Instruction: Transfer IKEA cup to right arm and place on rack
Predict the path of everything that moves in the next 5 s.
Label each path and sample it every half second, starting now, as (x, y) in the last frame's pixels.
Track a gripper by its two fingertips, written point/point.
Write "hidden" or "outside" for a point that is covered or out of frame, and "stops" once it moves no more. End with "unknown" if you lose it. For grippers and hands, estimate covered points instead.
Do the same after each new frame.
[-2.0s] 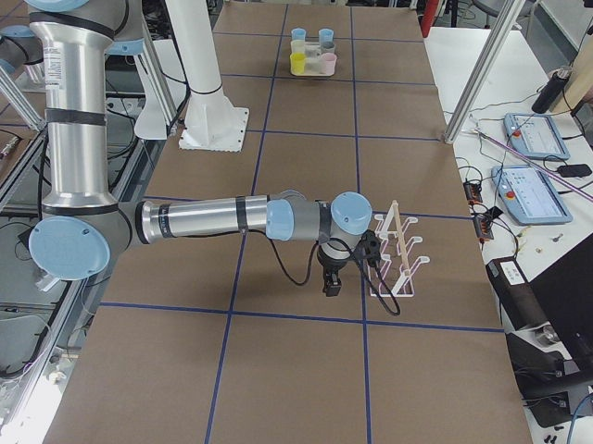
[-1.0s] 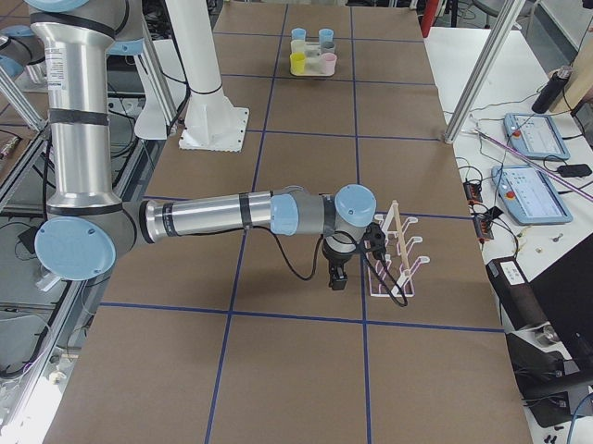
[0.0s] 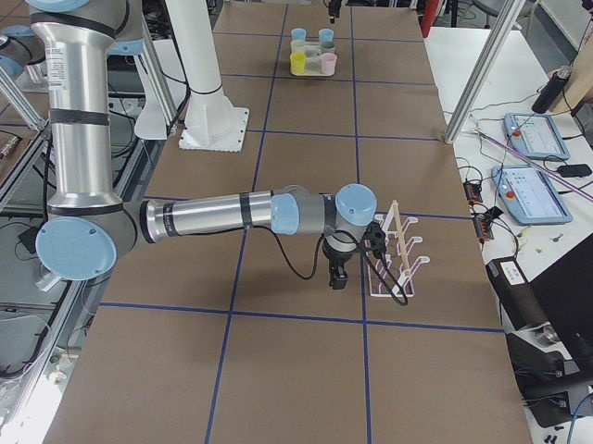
light blue cup: (326, 37) (326, 37) (327, 35) (328, 32) (333, 23) (339, 9) (345, 4) (350, 11) (356, 18) (354, 20) (350, 21)
robot's left gripper: (335, 19)/(330, 24) (330, 26)/(326, 31) (327, 31)/(324, 34) (326, 33)/(326, 34) (335, 12)/(335, 12) outside outside (342, 7)/(342, 7) (352, 19)/(353, 19) (351, 25)/(352, 25) (346, 26)/(346, 26)
robot's right gripper: (327, 253)/(333, 283) (326, 254)/(332, 284) (325, 255)/(330, 285) (326, 254)/(332, 283) (330, 241)/(335, 270) (341, 203)/(343, 232) (353, 165)/(352, 192) (363, 124)/(359, 149) (364, 84)/(354, 109) (365, 43)/(350, 68) (355, 17)/(341, 41)

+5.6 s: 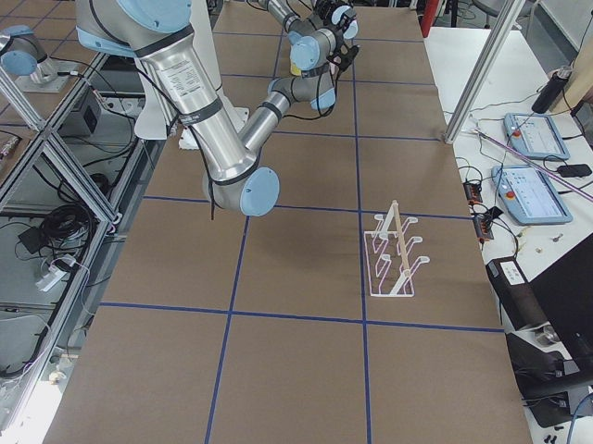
light blue cup: (346, 22) (343, 24) (342, 24) (341, 24) (350, 47) (364, 82) (379, 118) (382, 152) (377, 185) (372, 217) (374, 216)
robot's left gripper: (339, 30)/(340, 30) (337, 32)/(337, 31) (335, 31)/(336, 31) (335, 31)/(336, 30) (332, 34)/(338, 22) (332, 41)/(343, 18) stops
robot's right gripper: (353, 16)/(339, 39) (354, 17)/(340, 40) (355, 17)/(340, 40) (353, 18)/(341, 37) (352, 20)/(341, 36) (365, 42)/(355, 60) (389, 95)/(382, 115) (390, 163)/(389, 183) (380, 205)/(384, 223) stops

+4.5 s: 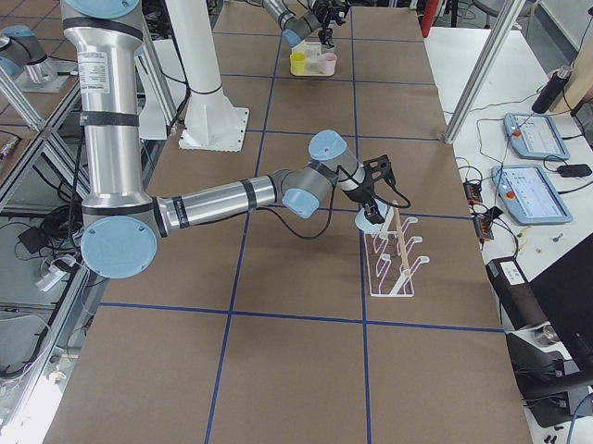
robot's left gripper: (332, 44)/(342, 22) (332, 44)/(342, 22) (332, 44)/(342, 23) (332, 44)/(342, 23) (332, 44)/(342, 22) (332, 44)/(342, 22) (332, 44)/(342, 22) (332, 44)/(342, 22) (332, 44)/(342, 22) (330, 42)/(336, 22) (336, 23)/(336, 11)
robot's right gripper: (377, 205)/(382, 222) (378, 203)/(383, 220) (381, 203)/(386, 220) (381, 203)/(386, 219) (382, 204)/(387, 220) (379, 207)/(384, 223) (378, 209)/(383, 225) (378, 208)/(383, 224) (377, 205)/(383, 226) (376, 196)/(382, 218) (370, 184)/(373, 208)

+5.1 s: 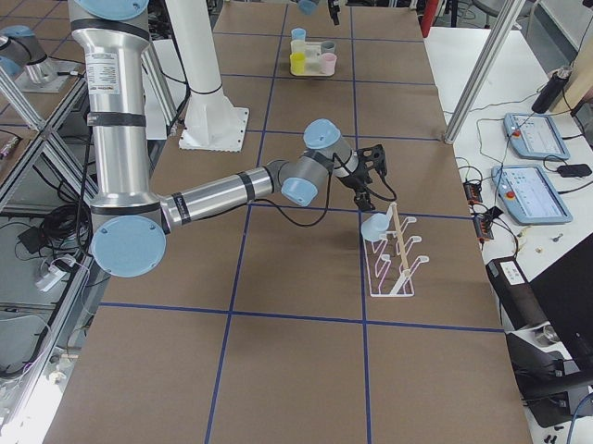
light blue cup: (298, 36) (298, 36) (298, 36) (298, 36) (298, 36) (298, 36) (299, 36) (300, 32) (302, 29) (312, 29) (327, 31)
robot's left gripper: (337, 21)/(336, 11) (331, 9)/(326, 9) (329, 5)/(326, 12) (320, 4)/(317, 11) (310, 18)/(306, 25) (305, 24)/(301, 31) (303, 25)/(300, 32) (301, 30)/(299, 34) (300, 30)/(299, 30) (318, 13)/(318, 13) (340, 3)/(340, 3)
robot's right gripper: (370, 184)/(372, 208) (369, 184)/(371, 208) (368, 184)/(370, 209) (366, 184)/(368, 208) (365, 183)/(368, 207) (365, 183)/(368, 207) (365, 183)/(368, 207) (365, 183)/(367, 207) (366, 182)/(369, 206) (365, 182)/(368, 205) (363, 164)/(365, 188)

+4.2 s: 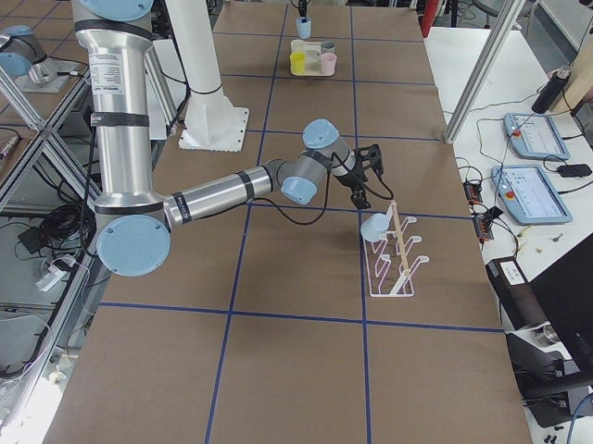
light blue cup: (303, 28) (318, 30) (333, 32) (348, 34) (346, 34) (343, 33) (340, 32) (337, 33) (335, 35) stops
robot's left gripper: (305, 21)/(305, 21) (328, 7)/(328, 7) (349, 3)/(349, 3) (347, 28)/(347, 28) (346, 44)/(346, 44) (343, 38)/(343, 37) (334, 41)/(334, 40) (331, 41)/(332, 40) (328, 42)/(328, 42) stops
robot's right gripper: (365, 182)/(368, 206) (365, 178)/(368, 201) (360, 151)/(361, 174) (353, 119)/(350, 143) (350, 73)/(340, 98) (343, 47)/(330, 71) (337, 32)/(324, 56) (338, 28)/(326, 52) stops

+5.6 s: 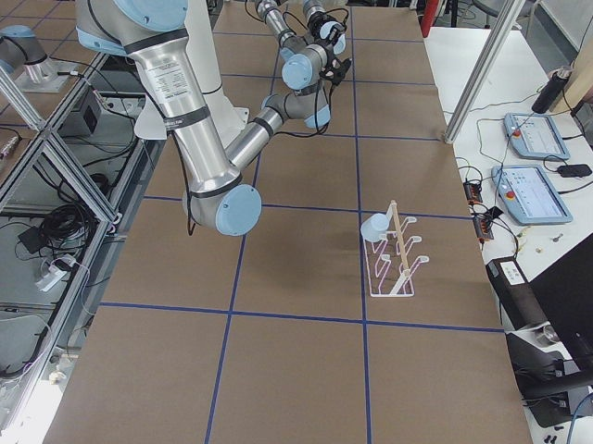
light blue cup: (334, 38) (339, 46) (350, 67) (371, 114) (383, 168) (378, 221) (376, 234) (379, 233) stops
robot's left gripper: (327, 46)/(328, 45) (324, 53)/(332, 38) (331, 59)/(338, 43) (341, 59)/(347, 44) (343, 62)/(349, 47) (343, 65)/(349, 50) stops
robot's right gripper: (341, 31)/(331, 48) (341, 31)/(332, 48) (357, 56)/(347, 74) (382, 104)/(375, 125) (391, 163)/(391, 183) (379, 211)/(384, 230) (378, 224)/(383, 244) stops

